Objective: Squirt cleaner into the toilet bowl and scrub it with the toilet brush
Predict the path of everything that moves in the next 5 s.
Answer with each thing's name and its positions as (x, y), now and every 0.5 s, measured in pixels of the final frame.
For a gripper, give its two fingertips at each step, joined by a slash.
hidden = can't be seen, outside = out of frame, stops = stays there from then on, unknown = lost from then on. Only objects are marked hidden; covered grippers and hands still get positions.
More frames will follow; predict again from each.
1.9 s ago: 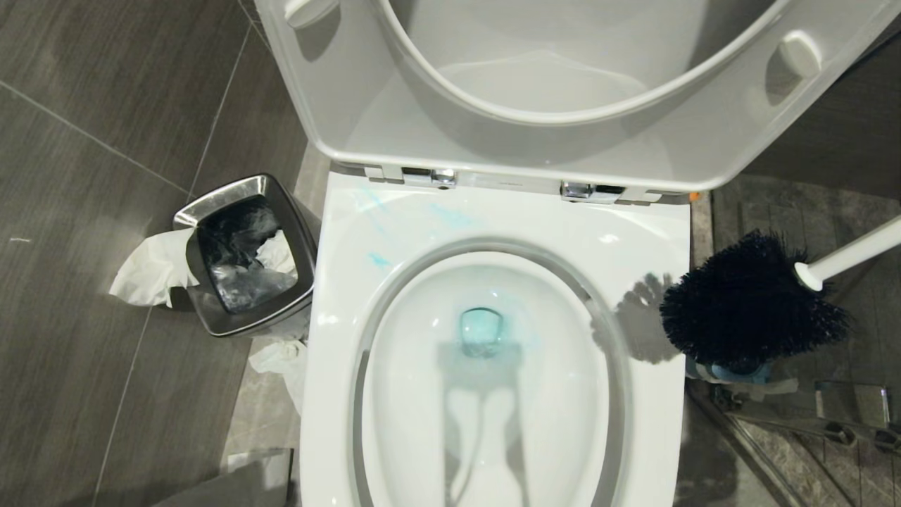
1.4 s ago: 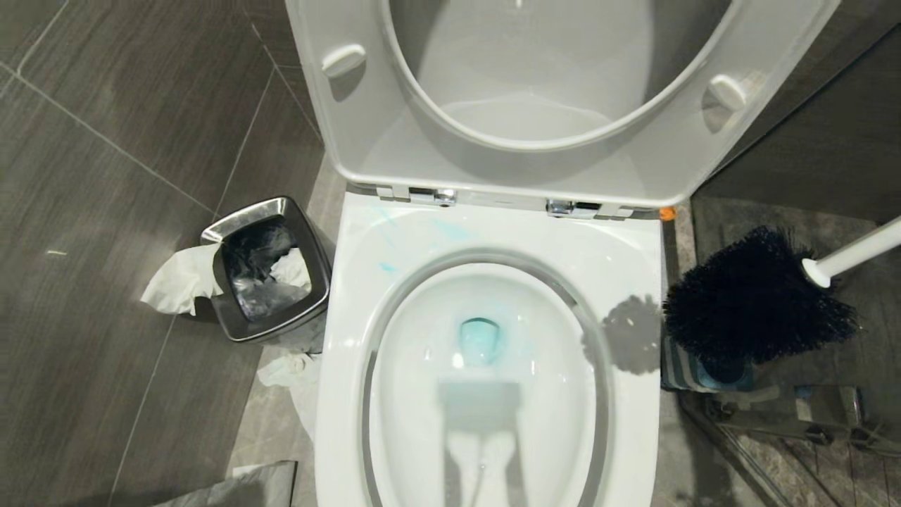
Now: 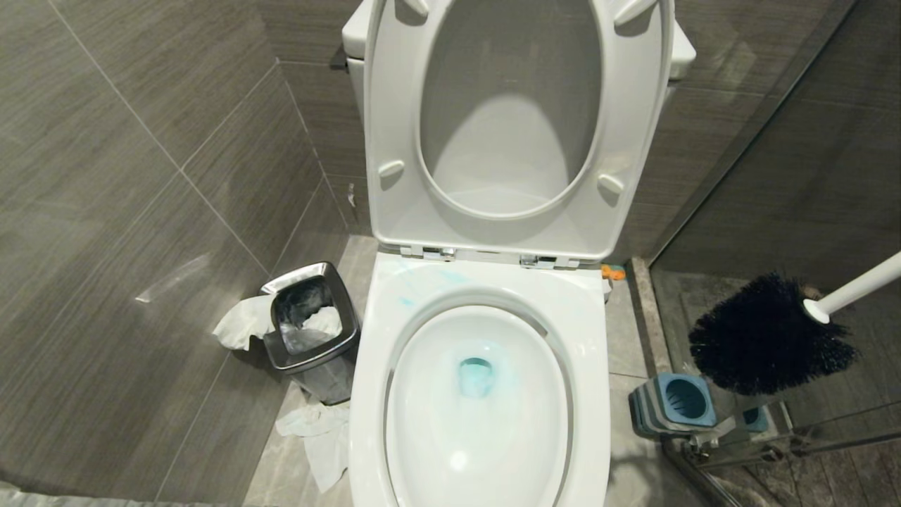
toilet brush with white handle and black bristles: (802, 318) (767, 267) (693, 223) (625, 226) (571, 254) (518, 283) (506, 296) (505, 305) (505, 310) (498, 318) (487, 339)
robot's right gripper: outside outside (763, 111)/(774, 112) (608, 158)/(621, 158) (542, 206)/(553, 205) (511, 247)/(521, 246) (508, 266)/(517, 265) (502, 271)/(511, 270) (508, 272)/(517, 271) (501, 279)/(509, 279) (488, 300)/(495, 299)

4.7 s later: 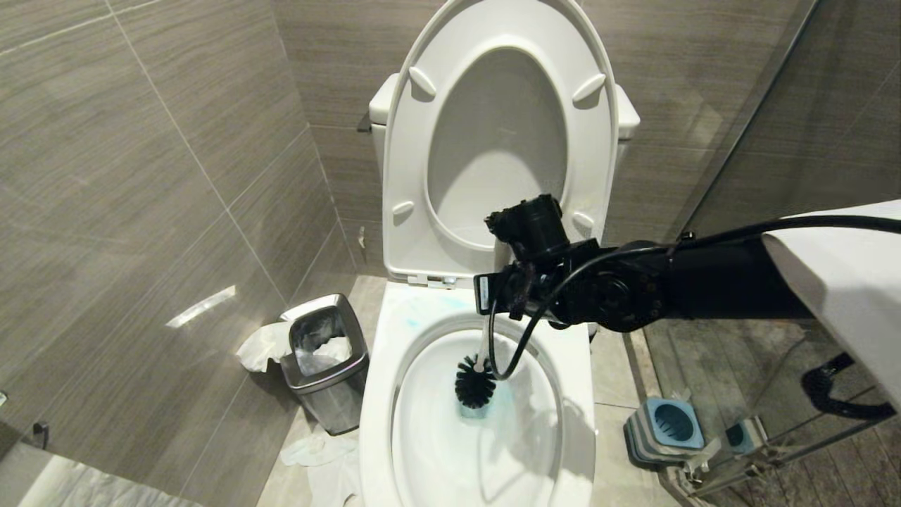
toilet brush with white handle and black bristles: (489, 327) (486, 350) (490, 332) (487, 330) (481, 341) (474, 351) (472, 364) (481, 347) (506, 317) (494, 318) (475, 325)
robot's right gripper: (491, 287)/(499, 286) (486, 311)/(493, 310) (487, 307)/(494, 306) (505, 261)/(513, 259) (483, 276)/(490, 272) (468, 310)/(475, 306) (466, 330)/(473, 327) (476, 311)/(483, 307) (508, 277)/(517, 274) (487, 288)/(495, 285) (475, 278)/(482, 276)

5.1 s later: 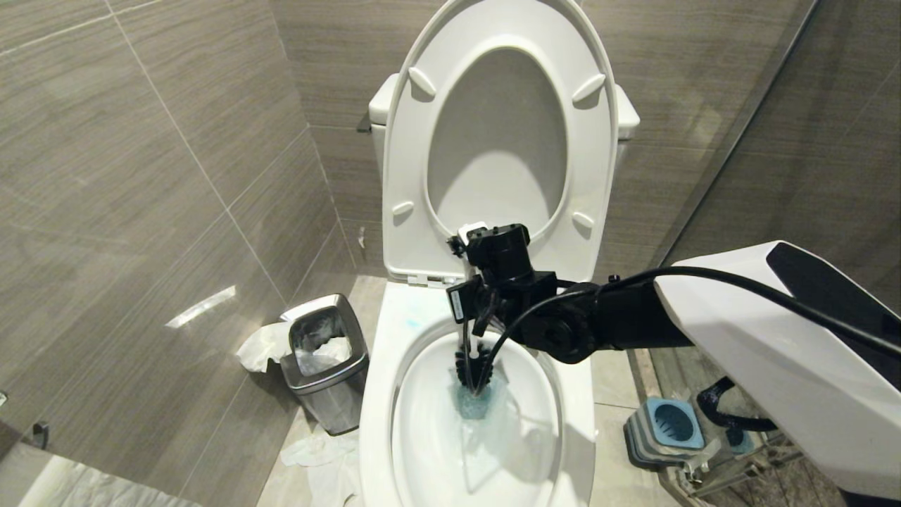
toilet brush with white handle and black bristles: (470, 327) (482, 355) (494, 383) (507, 365) (489, 330) (458, 347) (473, 370) (530, 352) (483, 347) (439, 345) (452, 382)
robot's right gripper: (466, 283)/(473, 281) (432, 310)/(440, 307) (469, 361)/(477, 357) (513, 317)/(521, 314) (493, 279)/(501, 277) (440, 299)/(448, 297) (467, 352)/(476, 349) (534, 309)/(542, 306) (494, 274)/(501, 271) (427, 304)/(434, 300) (436, 340)/(444, 335)

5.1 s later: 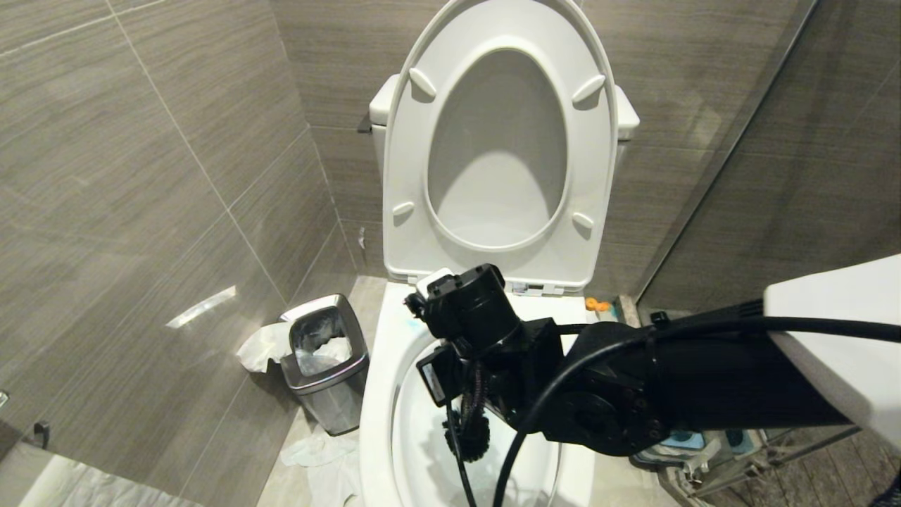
toilet brush with white handle and black bristles: (453, 387) (495, 357) (464, 337) (405, 360) (439, 354) (473, 348) (500, 344) (480, 360) (464, 372) (467, 365) (470, 357)
robot's right gripper: (443, 345)/(451, 340) (502, 313)/(510, 310) (456, 281)/(464, 278) (398, 329)/(407, 325) (455, 390)/(465, 385) (529, 329)/(538, 326) (494, 307)/(502, 305) (470, 330)/(477, 327) (458, 342)/(465, 340) (475, 298)/(484, 295) (476, 298)/(484, 295)

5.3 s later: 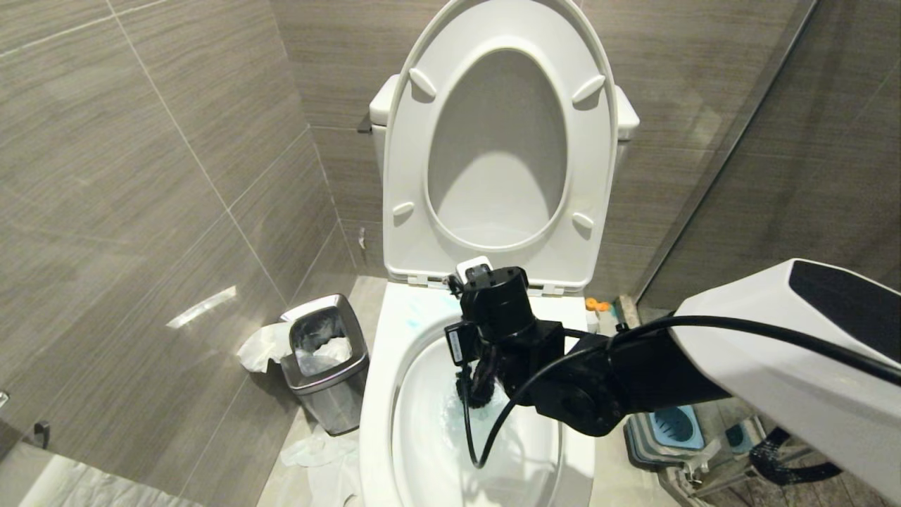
toilet brush with white handle and black bristles: (472, 352) (470, 365) (492, 366) (482, 366) (467, 366) (454, 367) (459, 380) (464, 393) (476, 399) (496, 393) (506, 392)
robot's right gripper: (469, 315)/(476, 312) (467, 334)/(475, 332) (484, 326)/(492, 323) (498, 338)/(507, 334) (463, 343)/(472, 339) (447, 326)/(455, 323) (479, 313)/(487, 310) (486, 357)/(495, 353) (449, 348)/(458, 344) (478, 304)/(486, 302) (505, 358)/(513, 354)

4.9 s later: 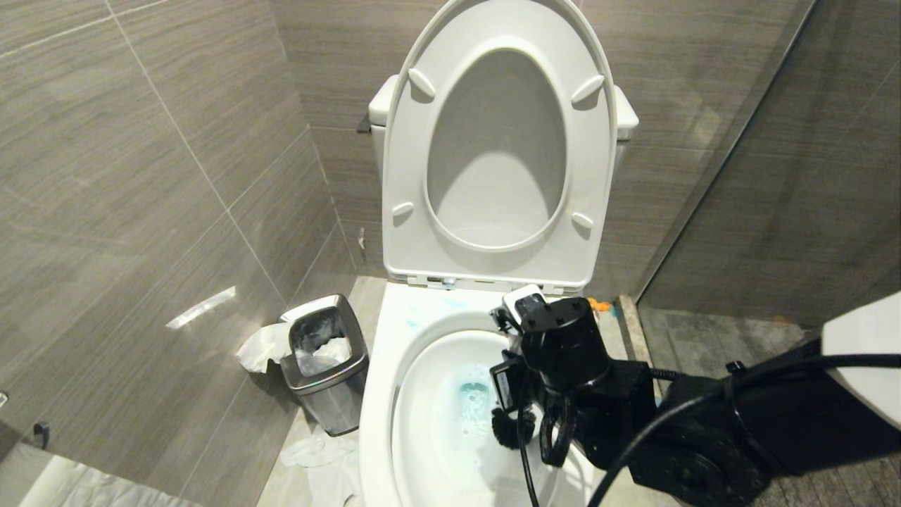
toilet brush with white handle and black bristles: (514, 387) (457, 416) (449, 355) (480, 368) (479, 370) (452, 355) (463, 344) (470, 337) (476, 329) (476, 334) (467, 352)
robot's right gripper: (509, 349)/(517, 346) (449, 372)/(459, 368) (445, 314)/(453, 311) (493, 308)/(501, 305) (472, 343)/(481, 338) (448, 308)/(457, 305) (458, 315)/(465, 312) (459, 344)/(466, 341) (468, 311)/(476, 308) (476, 292)/(484, 289) (461, 328)/(468, 325)

